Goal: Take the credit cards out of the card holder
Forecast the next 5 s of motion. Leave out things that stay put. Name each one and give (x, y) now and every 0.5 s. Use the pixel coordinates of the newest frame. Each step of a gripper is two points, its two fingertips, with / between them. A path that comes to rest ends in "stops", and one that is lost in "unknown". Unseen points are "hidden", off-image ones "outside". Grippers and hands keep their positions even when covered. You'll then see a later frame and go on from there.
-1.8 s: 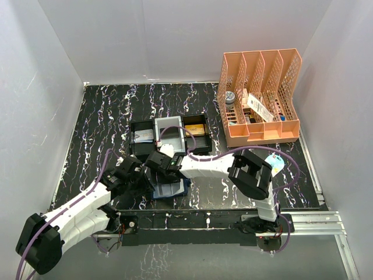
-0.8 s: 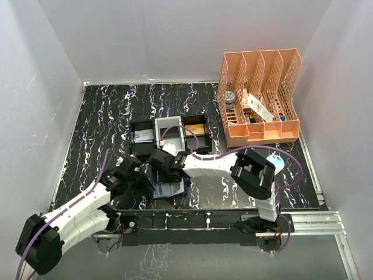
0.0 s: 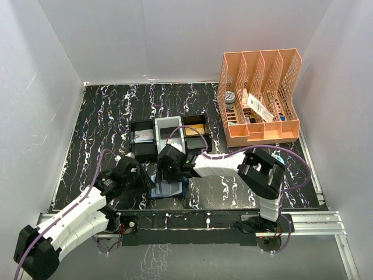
left gripper: (156, 186)/(151, 190) (157, 184)/(150, 189) (154, 185)/(149, 189) (157, 185)/(150, 190) (155, 186)/(149, 190) (156, 186)/(150, 190) (157, 186)/(153, 190) (160, 185)/(155, 189) (165, 184)/(158, 188) (173, 185)/(165, 189) (175, 184)/(166, 187)
right gripper: (157, 182)/(165, 181) (157, 180)/(166, 181) (156, 180)/(166, 181) (155, 180)/(166, 181) (155, 180)/(166, 181) (155, 180)/(166, 181) (155, 180)/(166, 181) (159, 180)/(170, 181) (164, 178)/(175, 180) (169, 176)/(180, 179) (184, 185)/(189, 189)

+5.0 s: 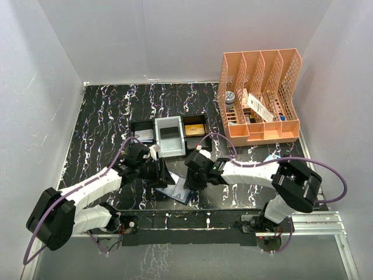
left gripper: (175, 184)/(166, 187) (178, 180)/(169, 183) (179, 181)/(171, 184) (178, 182)/(170, 185) (178, 182)/(170, 186) (179, 182)/(172, 186) stops
right gripper: (185, 186)/(190, 190) (188, 187)/(192, 189) (186, 178)/(190, 180) (183, 180)/(188, 182) (182, 184)/(187, 185) stops

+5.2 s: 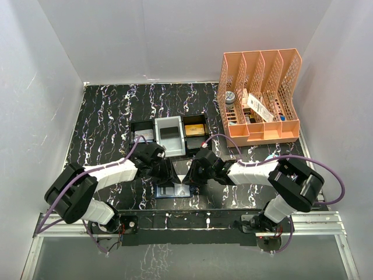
white printed credit card: (181, 185) (181, 185) (181, 185) (181, 186) (179, 186) (176, 186) (174, 186) (173, 186) (172, 186) (172, 185) (163, 170)
left gripper: (181, 183)/(174, 186) (181, 183)/(174, 186) (178, 184)/(174, 186) (175, 186)/(172, 187) (174, 186)/(171, 187) (171, 187)/(169, 188) (168, 187)/(166, 188) (169, 187)/(166, 188) (171, 186)/(167, 188) (172, 186)/(168, 188) (163, 170)/(160, 172)
right gripper: (182, 182)/(186, 184) (185, 183)/(189, 185) (184, 183)/(188, 185) (184, 183)/(188, 185) (182, 183)/(186, 185) (181, 183)/(185, 185) (180, 183)/(185, 185) (178, 184)/(183, 186) (176, 185)/(180, 187) (174, 185)/(178, 188) (175, 171)/(183, 177)

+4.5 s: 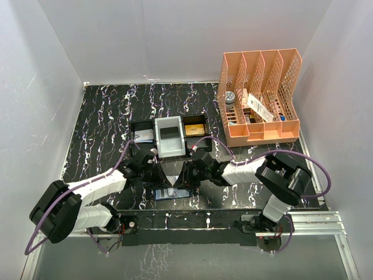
white printed credit card: (172, 185) (163, 170) (154, 154) (161, 154) (168, 155) (170, 154) (172, 145) (175, 138) hidden hidden hidden
left gripper: (172, 186)/(168, 188) (163, 170)/(160, 172) (154, 154)/(152, 156) (161, 154)/(159, 156) (167, 155)/(166, 157) (164, 154)/(161, 158) (153, 148)/(144, 157) (130, 149)/(121, 157) (121, 148)/(112, 156) (115, 147)/(106, 155) (115, 147)/(106, 155)
right gripper: (174, 185)/(178, 188) (175, 171)/(183, 177) (176, 157)/(187, 165) (172, 158)/(179, 163) (170, 159)/(173, 161) (171, 153)/(174, 156) (173, 145)/(175, 148) (169, 139)/(171, 141) (151, 139)/(154, 141) (140, 140)/(143, 141) (140, 145)/(144, 146)

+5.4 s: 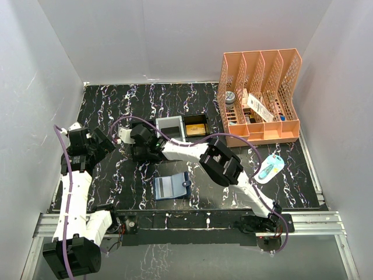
left gripper: (115, 147)/(106, 155) (115, 147)/(106, 155) (115, 147)/(106, 155) (115, 147)/(106, 155) (115, 147)/(106, 155) (116, 147)/(106, 155) (116, 147)/(107, 156) (121, 150)/(112, 158) (135, 157)/(126, 165) (149, 164)/(140, 172) (159, 173)/(151, 179)
right gripper: (140, 145)/(144, 146) (140, 144)/(144, 145) (140, 143)/(144, 145) (140, 143)/(146, 143) (140, 142)/(146, 142) (140, 141)/(146, 141) (138, 138)/(145, 138) (140, 142)/(148, 142) (150, 159)/(157, 160) (160, 176)/(166, 177) (166, 187)/(172, 189)

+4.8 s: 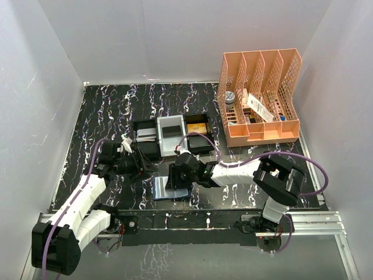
grey card with dark stripe: (165, 187) (165, 187) (165, 187) (167, 187) (169, 188) (171, 188) (171, 188) (171, 188) (170, 188) (170, 188) (172, 186)
left gripper: (158, 169)/(149, 177) (160, 180)/(153, 185) (161, 188)/(157, 190) (161, 189)/(157, 191) (162, 188)/(157, 190) (165, 180)/(157, 184) (167, 184)/(162, 187) (167, 187)/(163, 189) stops
right gripper: (166, 187)/(172, 189) (167, 187)/(172, 189) (168, 187)/(172, 189) (171, 188)/(174, 189) (174, 189)/(177, 190) (175, 189)/(178, 191) (175, 189)/(178, 191) (174, 187)/(177, 189) (172, 186)/(177, 189) stops

